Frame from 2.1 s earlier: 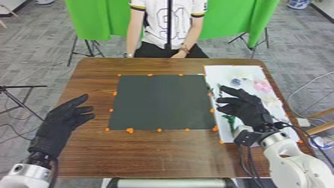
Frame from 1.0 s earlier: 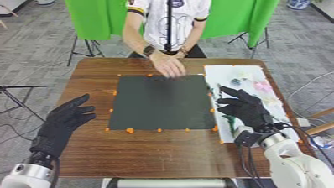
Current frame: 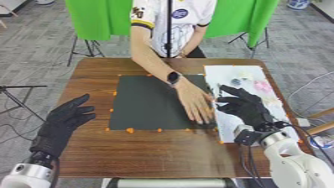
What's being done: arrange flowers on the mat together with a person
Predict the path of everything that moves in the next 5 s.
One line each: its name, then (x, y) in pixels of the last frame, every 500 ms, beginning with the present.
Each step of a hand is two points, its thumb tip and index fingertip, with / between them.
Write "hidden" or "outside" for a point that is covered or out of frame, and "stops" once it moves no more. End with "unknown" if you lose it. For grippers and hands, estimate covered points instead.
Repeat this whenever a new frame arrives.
bright green leafy stem: (207, 121) (145, 111) (130, 111) (129, 115) stops
right black-gloved robot hand: (217, 108)/(220, 86) (216, 106)/(220, 86) (216, 106)/(220, 86) (216, 106)/(220, 86) (216, 106)/(220, 86) (217, 106)/(220, 86) (227, 109)/(229, 88) (243, 113)/(244, 91) (259, 119)/(257, 101) (273, 126)/(269, 116) (282, 128)/(276, 123)
human hand on the left: (213, 99)/(213, 120) (156, 92)/(142, 106) (145, 95)/(130, 107) (148, 104)/(133, 115) (145, 100)/(131, 114) (136, 92)/(126, 110) (136, 77)/(127, 93) (137, 65)/(131, 72) (137, 60)/(133, 64) stops

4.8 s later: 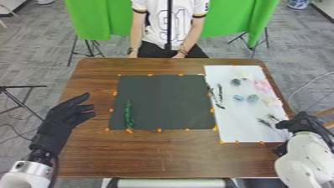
branched olive sprig: (273, 124) (273, 117) (272, 109) (271, 101) (201, 81) (166, 102) (159, 108) (158, 110) stops
left black-gloved robot hand: (95, 114)/(89, 94) (94, 114)/(88, 94) (93, 114)/(87, 94) (92, 113)/(86, 94) (93, 114)/(87, 94) (99, 111)/(94, 91) stops
right black-gloved robot hand: (282, 131)/(276, 125) (281, 124)/(276, 119) (281, 118)/(275, 113) (280, 112)/(275, 107) (210, 88)/(204, 84) (174, 104)/(170, 99) (165, 109)/(161, 102) (163, 110)/(159, 102) (164, 111)/(158, 103) (172, 119)/(167, 109) (166, 126)/(163, 117)

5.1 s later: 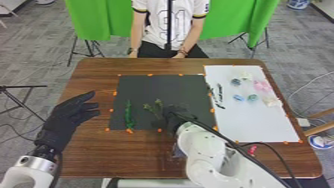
dark green forked stem: (216, 96) (216, 96) (216, 96) (216, 96) (216, 96) (216, 96) (216, 96) (203, 103) (189, 111) (186, 114) (186, 114)
left black-gloved robot hand: (100, 112)/(95, 92) (99, 113)/(94, 93) (94, 111)/(87, 91) (84, 103)/(73, 82) (78, 102)/(65, 80) (79, 105)/(65, 84) (82, 107)/(69, 86) (83, 108)/(70, 87) stops
right black-gloved robot hand: (165, 126)/(162, 117) (164, 129)/(158, 121) (175, 123)/(168, 114) (201, 105)/(201, 88) (217, 98)/(223, 77) (221, 99)/(228, 78) (220, 99)/(227, 78) (220, 100)/(226, 78) stops
human hand on the left: (137, 60)/(133, 64) (137, 60)/(133, 64) (137, 60)/(133, 64) (137, 60)/(133, 64) (138, 58)/(133, 63) (164, 69)/(161, 72) (211, 89)/(216, 91) (201, 97)/(206, 98) (187, 104)/(192, 105) (184, 107)/(189, 109) (170, 72)/(175, 76)

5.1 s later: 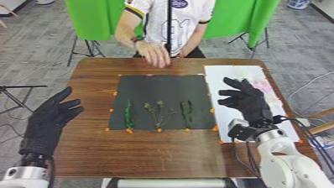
light blue flower: hidden hidden (239, 98) hidden hidden hidden hidden (134, 84) hidden hidden (119, 115)
left black-gloved robot hand: (83, 109)/(71, 88) (83, 109)/(71, 88) (85, 109)/(72, 88) (85, 109)/(73, 88) (86, 109)/(74, 88) (83, 105)/(71, 83) (84, 95)/(71, 72) (90, 82)/(76, 57) (97, 73)/(84, 47) (97, 75)/(82, 49) (92, 79)/(78, 53)
right black-gloved robot hand: (218, 101)/(224, 79) (225, 103)/(226, 80) (237, 105)/(230, 87) (239, 103)/(231, 95) (238, 102)/(233, 100) (235, 101)/(230, 97) (179, 93)/(174, 88) (129, 95)/(123, 90) (117, 107)/(111, 101) (120, 109)/(112, 101) (127, 108)/(116, 98)
human hand on the left: (165, 59)/(169, 64) (143, 57)/(138, 62) (139, 58)/(134, 64) stops

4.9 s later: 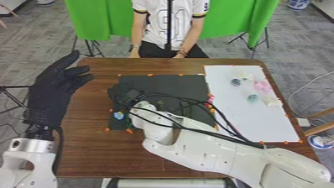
pale teal flower: (253, 98) (253, 98) (253, 98) hidden hidden hidden hidden (193, 73) (140, 89) (130, 95) (130, 95)
left black-gloved robot hand: (93, 77)/(78, 51) (88, 86)/(75, 62) (82, 95)/(71, 74) (76, 104)/(63, 83) (74, 107)/(60, 86) (76, 108)/(63, 86) (78, 109)/(64, 88) (79, 109)/(66, 87) (80, 108)/(67, 86) stops
right black-gloved robot hand: (123, 110)/(111, 101) (146, 99)/(135, 85) (170, 88)/(159, 69) (201, 88)/(197, 65) (217, 99)/(218, 77) (219, 101)/(220, 78) (219, 101)/(220, 79) (218, 101)/(220, 78) (218, 101)/(219, 78) (217, 101)/(219, 78) (227, 101)/(226, 81)
human hand on the left: (140, 59)/(135, 64) (140, 59)/(135, 64) (140, 59)/(135, 64) (140, 59)/(135, 64) (151, 58)/(149, 61) (181, 54)/(186, 53) (234, 88)/(241, 87) (203, 75)/(210, 76) (140, 84)/(138, 89) (131, 74)/(126, 78) (135, 57)/(128, 60)

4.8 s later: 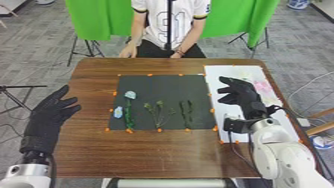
cream white flower: (271, 102) hidden hidden hidden hidden (264, 96) (230, 83) (165, 76) (151, 96) hidden hidden
left black-gloved robot hand: (81, 107)/(68, 86) (82, 107)/(69, 86) (82, 108)/(70, 87) (83, 108)/(70, 87) (83, 108)/(71, 87) (83, 108)/(71, 87) (84, 107)/(71, 85) (86, 103)/(73, 81) (90, 99)/(77, 77) (91, 100)/(78, 78) (91, 102)/(79, 80)
right black-gloved robot hand: (218, 100)/(219, 78) (242, 101)/(236, 84) (266, 102)/(253, 90) (268, 104)/(260, 98) (270, 105)/(264, 101) (266, 99)/(261, 96) (234, 88)/(229, 83) (170, 80)/(165, 75) (154, 98)/(149, 92) (154, 105)/(149, 99) (154, 105)/(147, 98)
human hand on the left: (135, 56)/(127, 60) (136, 58)/(129, 62) (137, 60)/(132, 64) stops

